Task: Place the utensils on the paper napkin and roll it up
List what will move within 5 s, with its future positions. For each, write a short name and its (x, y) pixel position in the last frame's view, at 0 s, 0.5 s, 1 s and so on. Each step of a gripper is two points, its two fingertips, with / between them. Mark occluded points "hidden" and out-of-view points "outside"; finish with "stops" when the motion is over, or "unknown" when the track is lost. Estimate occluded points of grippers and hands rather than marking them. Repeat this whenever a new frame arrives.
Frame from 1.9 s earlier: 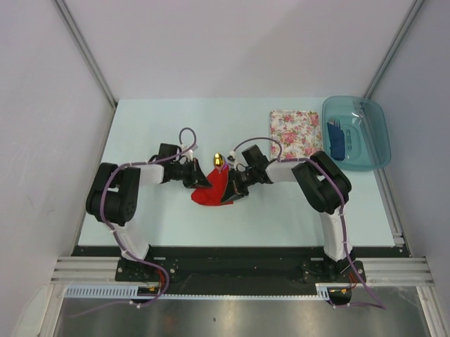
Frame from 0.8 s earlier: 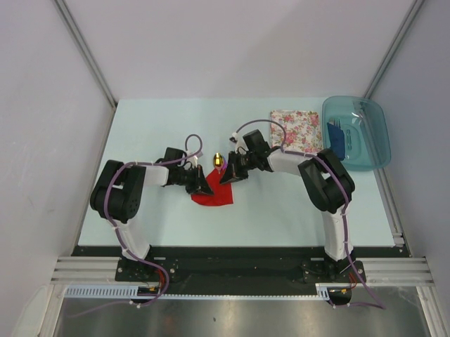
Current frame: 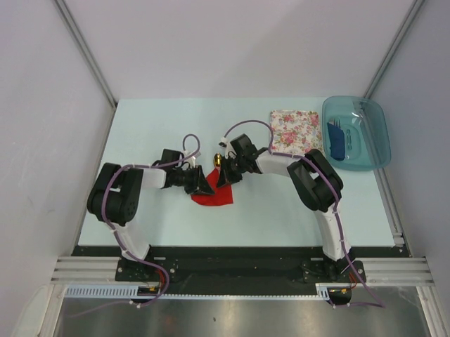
robot's left gripper: (212, 193)/(214, 192) (218, 195)/(220, 194) (219, 199)/(219, 199) (219, 199)/(219, 199) (217, 197)/(219, 196) (221, 197)/(221, 197) (221, 197)/(221, 197) (221, 197)/(221, 197) (194, 190)/(204, 186) (197, 200)/(205, 194) (208, 185)/(217, 180)
robot's right gripper: (218, 187)/(218, 187) (217, 187)/(217, 187) (218, 186)/(218, 186) (218, 184)/(218, 184) (218, 186)/(218, 186) (218, 185)/(218, 185) (221, 173)/(221, 173) (219, 183)/(219, 183) stops

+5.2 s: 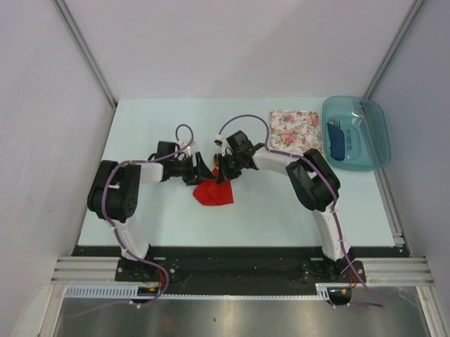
robot's left gripper: (206, 182)/(215, 178) (202, 195)/(209, 190) (202, 201)/(207, 195) (203, 202)/(208, 196) (205, 197)/(210, 191) (209, 194)/(214, 189) (206, 196)/(206, 196) (218, 191)/(218, 191) (222, 196)/(222, 196) stops

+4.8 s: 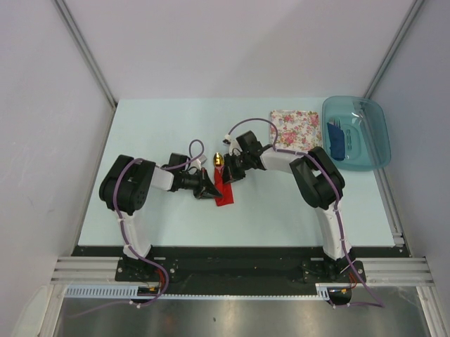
robot's left gripper: (222, 196)/(222, 196) (230, 192)/(230, 192) (232, 192)/(232, 192) (232, 193)/(232, 193) (232, 194)/(232, 194) (232, 194)/(232, 194) (229, 195)/(231, 193) (222, 188)/(224, 186) (218, 183)/(219, 181) (223, 190)/(224, 189) (233, 195)/(234, 195)
robot's right gripper: (220, 184)/(220, 184) (219, 185)/(219, 185) (219, 185)/(219, 185) (226, 171)/(228, 171) (224, 169)/(230, 170) (223, 177)/(227, 178) (227, 181)/(227, 181) stops

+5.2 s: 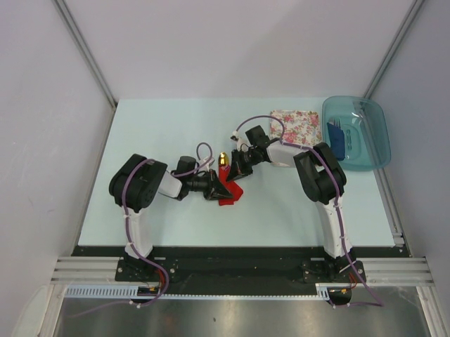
robot's right gripper: (228, 181)/(228, 181) (228, 179)/(235, 179) (233, 180)/(233, 180) (237, 180)/(241, 180) (234, 183)/(238, 184) (238, 188)/(238, 188) (238, 188)/(238, 188) (232, 181)/(238, 181) (226, 175)/(232, 175) (225, 176)/(231, 176) (225, 178)/(230, 178)

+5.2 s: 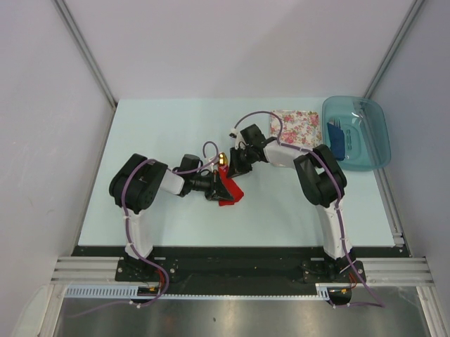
red paper napkin: (229, 187) (229, 187) (229, 186) (230, 183) (226, 166) (220, 178) (218, 187) (217, 190) (214, 187) (211, 185) (210, 181)
gold spoon: (225, 176) (225, 177) (225, 176) (225, 173) (217, 154) (209, 164) (205, 176) (203, 180) (202, 179) (200, 179) (199, 176)
iridescent blue knife: (227, 178) (227, 178) (227, 176) (226, 173) (218, 154) (208, 163) (203, 173) (201, 177) (200, 176) (199, 175) (199, 172)
robot's left gripper: (234, 199)/(234, 199) (218, 181)/(225, 178) (175, 158)/(190, 157) (167, 151)/(182, 153) (167, 144)/(181, 154) (178, 159)/(187, 177) (204, 174)/(205, 196) (208, 170)/(208, 186) (210, 172)/(209, 185) (209, 178)/(209, 178) (211, 174)/(211, 174)
robot's right gripper: (228, 179)/(228, 179) (229, 178)/(229, 178) (228, 176)/(228, 176) (227, 172)/(227, 172) (220, 153)/(220, 153) (213, 161)/(213, 161) (208, 177)/(208, 177) (206, 179)/(206, 179) (204, 172)/(204, 172) (203, 173)/(203, 173) (215, 184)/(219, 158)

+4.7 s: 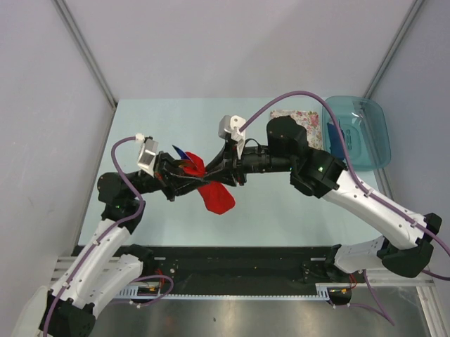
red paper napkin: (210, 185) (210, 179) (209, 176) (206, 174) (203, 174) (203, 162) (202, 155) (202, 151) (205, 153) (203, 150) (206, 142)
gold spoon: (200, 180) (199, 174) (197, 171) (197, 171) (197, 172) (198, 159) (196, 149) (195, 143) (198, 146) (197, 146) (201, 133)
iridescent blue knife: (199, 175) (200, 170) (198, 166) (197, 166) (197, 166) (196, 154) (193, 145) (192, 141) (195, 143) (195, 143) (198, 131)
robot's left gripper: (210, 178)/(210, 178) (210, 172)/(210, 172) (209, 169)/(209, 169) (208, 170)/(208, 170) (209, 171)/(209, 171) (207, 156)/(207, 156) (199, 142)/(199, 142) (203, 140)/(203, 140) (207, 143)/(207, 143) (207, 142)/(207, 142) (197, 139)/(203, 150)
robot's right gripper: (203, 177)/(204, 170) (224, 193)/(228, 170) (232, 179)/(232, 179) (223, 178)/(223, 178) (204, 188)/(204, 188) (215, 163)/(218, 159) (224, 145)/(234, 135) (206, 159)/(212, 149) (203, 165)/(206, 158) (202, 165)/(203, 163) (206, 154)/(206, 153)

